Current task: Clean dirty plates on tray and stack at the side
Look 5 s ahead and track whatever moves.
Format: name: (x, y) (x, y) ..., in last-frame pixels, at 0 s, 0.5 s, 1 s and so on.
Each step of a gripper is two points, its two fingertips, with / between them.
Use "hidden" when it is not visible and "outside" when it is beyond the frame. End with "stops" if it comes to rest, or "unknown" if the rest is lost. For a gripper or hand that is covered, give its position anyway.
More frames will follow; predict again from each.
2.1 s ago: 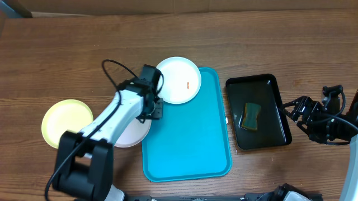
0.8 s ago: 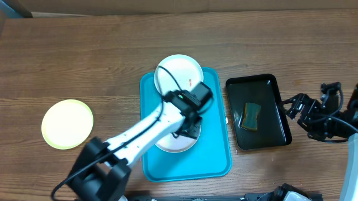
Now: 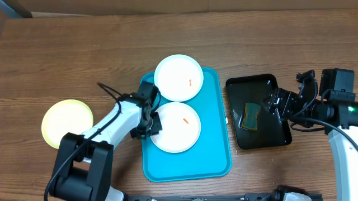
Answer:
pale pink plate: (175, 127) (183, 130) (184, 133) (184, 132) (185, 131) (185, 131) (185, 131) (186, 131) (187, 131) (189, 131) (194, 132)
green and yellow sponge: (251, 116) (251, 116) (251, 118) (254, 123) (255, 124) (254, 123) (245, 123) (222, 125) (198, 127) (196, 128) (208, 131)
robot's left gripper: (148, 135)/(154, 133) (159, 128)/(159, 128) (160, 128)/(160, 128) (161, 126)/(161, 126) (161, 126)/(161, 126) (161, 127)/(161, 127) (161, 127)/(161, 127) (162, 126)/(162, 126) (165, 125)/(165, 125) (165, 126)/(165, 126) (168, 127)/(168, 127)
robot's right gripper: (262, 102)/(285, 111) (256, 104)/(274, 112) (252, 116)/(261, 120) (258, 121)/(260, 122) (250, 123)/(259, 127) (252, 117)/(264, 121) (254, 121)/(259, 123) (256, 117)/(256, 117) (203, 124)/(203, 124) (196, 130)/(196, 130) (218, 129)/(218, 129)

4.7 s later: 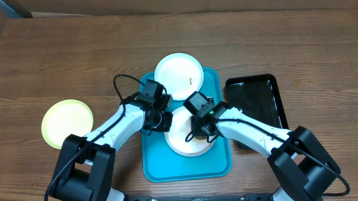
pale pink plate: (190, 131) (196, 132) (190, 131) (190, 133) (190, 127) (205, 112) (234, 94) (238, 91) (232, 98) (237, 103) (240, 106)
green and yellow sponge: (201, 128) (213, 133) (238, 116) (256, 111) (256, 113) (254, 115) (254, 115) (254, 115) hidden (254, 115) hidden
robot's left gripper: (166, 126)/(166, 126) (171, 127)/(171, 127) (166, 126)/(166, 126) (165, 128)/(165, 128) (165, 122)/(165, 122) (178, 104)/(178, 104) (212, 87)/(212, 87) (229, 77)/(229, 78) (238, 73)/(238, 73) (201, 76)/(218, 81) (210, 103)/(222, 102)
robot's right gripper: (205, 130)/(205, 130) (224, 131)/(224, 131) (242, 113)/(243, 113) (265, 103)/(265, 103) (253, 110)/(266, 118) (270, 105)/(286, 117) (271, 109)/(286, 122) (272, 113)/(288, 126) stops

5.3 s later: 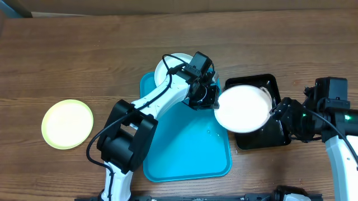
pale pink plate: (243, 109) (239, 98) (254, 82) (250, 77) (252, 78) (253, 79) (255, 80) (256, 83) (258, 80) (244, 81) (179, 89)
robot's left gripper: (218, 107)/(218, 107) (214, 92)/(214, 92) (238, 75)/(238, 75) (231, 69)/(231, 69) (232, 71)/(232, 72) (234, 68)/(234, 68) (237, 70)/(237, 70) (236, 73)/(236, 73) (248, 64)/(248, 64) (248, 61)/(248, 61) (198, 66)/(198, 66)
robot's right gripper: (271, 113)/(289, 127) (271, 113)/(289, 127) (272, 114)/(290, 128) (273, 115)/(291, 128) (288, 116)/(303, 133) (295, 115)/(307, 133) stops

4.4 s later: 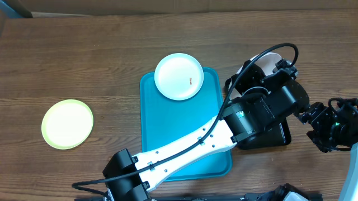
pale pink plate: (257, 79) (192, 87) (127, 95) (71, 117) (59, 121) (67, 123) stops
white plate: (179, 77) (179, 77) (179, 77) (179, 77) (179, 77) (179, 77) (179, 77) (179, 77) (180, 84) (182, 101) (183, 117)
robot's left gripper: (247, 62)/(247, 62) (220, 67)/(220, 67) (93, 78)/(93, 78) (48, 131)/(48, 131) (37, 144)/(41, 137) (58, 119)/(78, 98) (137, 80)/(160, 83) (149, 86)/(162, 86) (156, 92)/(156, 92) (156, 113)/(160, 112) (153, 96)/(163, 97)
robot's right gripper: (295, 114)/(308, 133) (295, 115)/(308, 133) (295, 115)/(308, 133) (295, 114)/(308, 133) (295, 114)/(308, 133) (295, 113)/(309, 132) (269, 113)/(287, 124) (264, 113)/(283, 123) stops

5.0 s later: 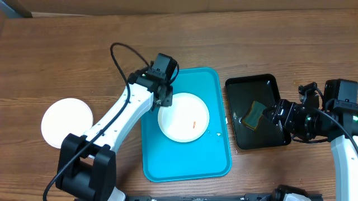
white plate: (183, 117) (188, 123) (192, 128) (191, 124) (194, 120) (194, 120) (195, 120) (196, 120) (197, 121) stops
green and yellow sponge: (254, 115) (254, 115) (254, 115) (253, 117) (253, 118) (253, 120) (244, 121) (222, 120) (200, 119) (208, 121) (217, 124)
robot's left gripper: (153, 96)/(163, 97) (163, 108)/(163, 109) (169, 126)/(169, 126) (167, 124)/(167, 124) (170, 121)/(170, 121) (170, 121)/(170, 121) (170, 122)/(170, 122) (172, 121)/(172, 121) stops
robot's right gripper: (264, 113)/(283, 124) (264, 114)/(283, 124) (262, 110)/(279, 118) (253, 114)/(263, 119) (254, 118)/(254, 118) (249, 114)/(263, 120) (255, 125)/(255, 125) (248, 112)/(248, 112) (202, 123)/(202, 123) (211, 126)/(211, 126) (225, 126)/(225, 126)

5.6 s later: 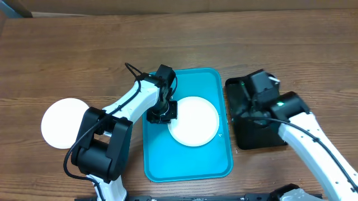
white plate: (194, 121) (194, 121) (192, 121) (209, 97) (230, 84) (246, 79) (249, 76) (251, 73) (255, 71) (252, 79) (250, 79)
green and yellow sponge: (247, 109) (251, 116) (247, 118) (247, 118) (247, 118) (247, 118) (247, 118) (247, 118) hidden hidden hidden
robot's left gripper: (168, 123)/(168, 123) (168, 123)/(169, 123) (168, 119)/(168, 119) (183, 94)/(184, 94) (217, 81)/(218, 82) (229, 69)/(229, 69) (232, 64)/(232, 64) (233, 64)/(233, 65) (238, 60)/(238, 60) (244, 63)/(244, 63) (241, 64)/(241, 64)
robot's right gripper: (254, 109)/(254, 109) (252, 116)/(254, 117) (250, 101)/(276, 112) (277, 107)/(302, 125) (278, 108)/(304, 126) (278, 109)/(304, 127) (278, 110)/(304, 128) stops

